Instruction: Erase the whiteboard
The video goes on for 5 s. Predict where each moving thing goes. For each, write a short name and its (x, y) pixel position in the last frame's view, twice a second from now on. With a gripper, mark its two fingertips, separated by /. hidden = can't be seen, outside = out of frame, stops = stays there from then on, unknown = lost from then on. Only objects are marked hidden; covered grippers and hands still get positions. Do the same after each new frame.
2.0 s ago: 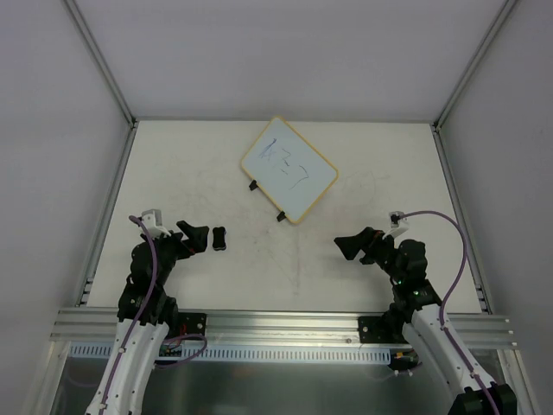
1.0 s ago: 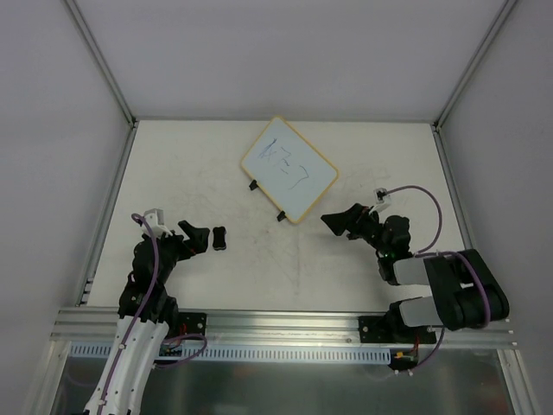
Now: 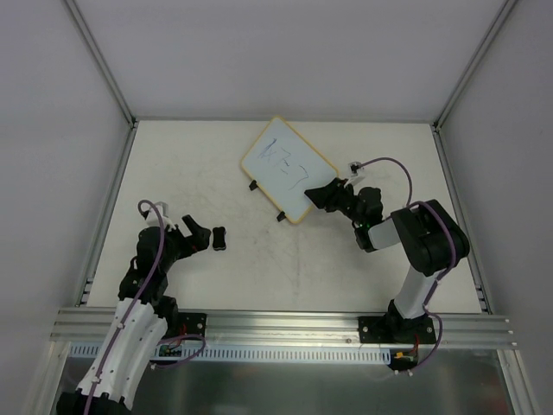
small black eraser: (219, 239) (219, 239) (219, 239) (219, 239) (219, 239) (219, 239) (219, 239) (220, 235) (233, 201) (247, 167) (254, 152)
left gripper: (211, 231)/(200, 230) (222, 227)/(219, 224) (219, 234)/(230, 230) (213, 239)/(231, 236) (211, 239)/(232, 237) (210, 239)/(232, 237) (212, 238)/(229, 236) (213, 234)/(227, 232) (228, 203)/(239, 198) (244, 171)/(251, 163) (252, 157)/(257, 147)
right gripper: (304, 192)/(318, 207) (308, 191)/(318, 201) (309, 190)/(316, 196) stops

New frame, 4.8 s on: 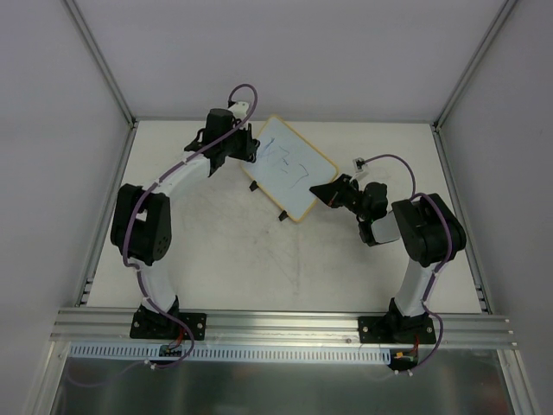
small black eraser: (253, 151) (254, 153) (256, 154) (258, 154) (267, 157) (284, 173) (291, 183) (270, 171) (257, 160) stops
left gripper: (251, 156)/(257, 147) (253, 157)/(258, 148) (254, 158)/(259, 149) (256, 158)/(261, 150) (266, 161)/(272, 152) (282, 177)/(288, 168) (289, 187)/(295, 178) (268, 174)/(274, 166) (255, 163)/(261, 155) stops

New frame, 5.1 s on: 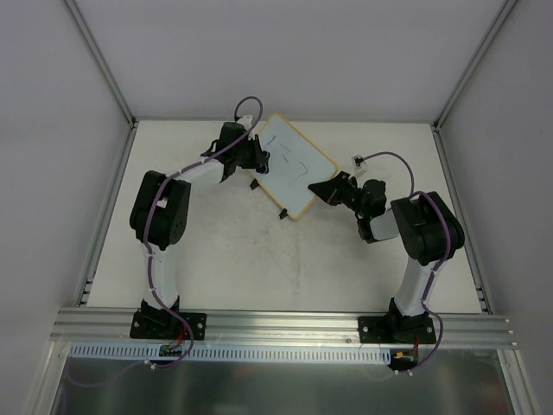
small black eraser: (264, 163) (280, 176) (300, 191) (299, 191) (283, 178) (257, 157) (253, 146) (268, 154) (286, 169) (295, 180) (300, 184)
left gripper: (262, 166)/(267, 158) (278, 180)/(284, 172) (298, 195)/(304, 187) (298, 194)/(304, 186) (281, 181)/(287, 173) (255, 159)/(260, 152) (251, 149)/(257, 141) (266, 157)/(272, 149) (284, 172)/(290, 164) (293, 183)/(299, 176) (298, 187)/(304, 179)

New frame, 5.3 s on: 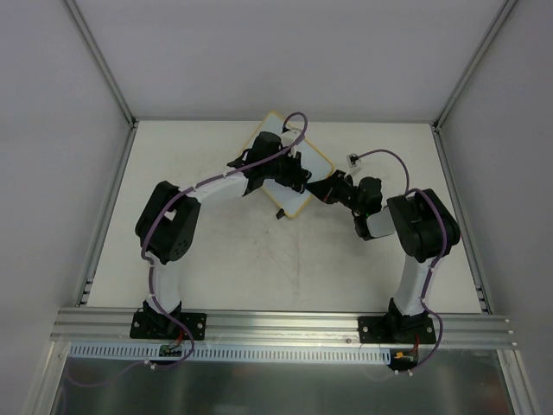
small black eraser: (302, 182) (304, 177) (276, 157) (254, 145) (243, 139) (253, 144) (269, 150) (290, 160) (301, 169) (293, 166) (275, 158)
left gripper: (300, 184)/(306, 176) (302, 180)/(308, 172) (274, 160)/(280, 152) (252, 148)/(258, 140) (241, 142)/(247, 135) (251, 147)/(257, 139) (267, 153)/(273, 146) (288, 164)/(294, 156) (298, 172)/(305, 164) (291, 169)/(297, 161) (273, 161)/(279, 153)

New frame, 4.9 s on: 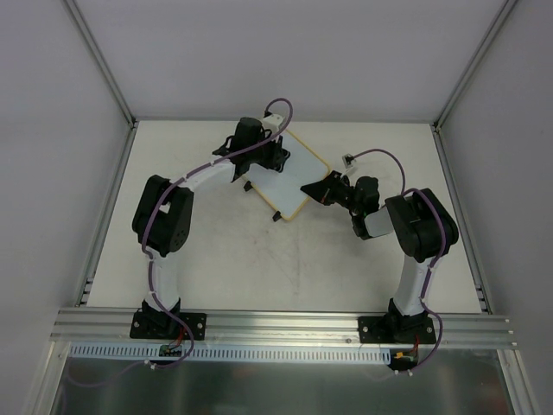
small black eraser: (281, 161) (252, 146) (249, 143) (251, 143) (258, 142) (263, 141) (266, 139) (247, 134) (246, 138) (266, 152) (281, 162)
left gripper: (279, 164)/(285, 156) (249, 149)/(256, 141) (246, 147)/(253, 139) (248, 146)/(256, 139) (255, 146)/(262, 139) (261, 145)/(268, 137) (263, 142)/(270, 135) (244, 138)/(251, 131) (242, 141)/(250, 134) (263, 155)/(271, 149) (278, 165)/(285, 159)

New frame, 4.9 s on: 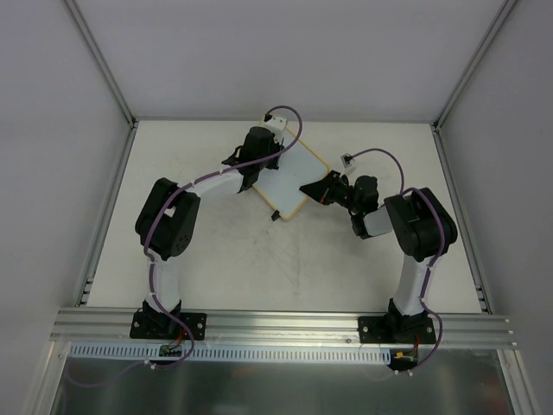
small black eraser: (276, 159) (296, 171) (302, 177) (302, 177) (282, 169) (257, 167) (227, 191) (218, 220) (218, 225) stops
left gripper: (272, 162)/(280, 156) (293, 175)/(300, 168) (299, 181)/(306, 174) (299, 181)/(306, 174) (279, 172)/(287, 167) (253, 168)/(263, 165) (222, 192)/(233, 190) (212, 220)/(224, 217) (209, 226)/(227, 221) (206, 224)/(227, 218) (204, 224)/(226, 219)
right gripper: (299, 188)/(305, 193) (299, 188)/(305, 193) (299, 188)/(305, 193) (299, 188)/(305, 193) (298, 188)/(304, 194) (297, 190)/(303, 195) (296, 192)/(302, 197) (296, 192)/(302, 197) (297, 192)/(303, 197) (297, 194)/(310, 204) (297, 195)/(315, 208)

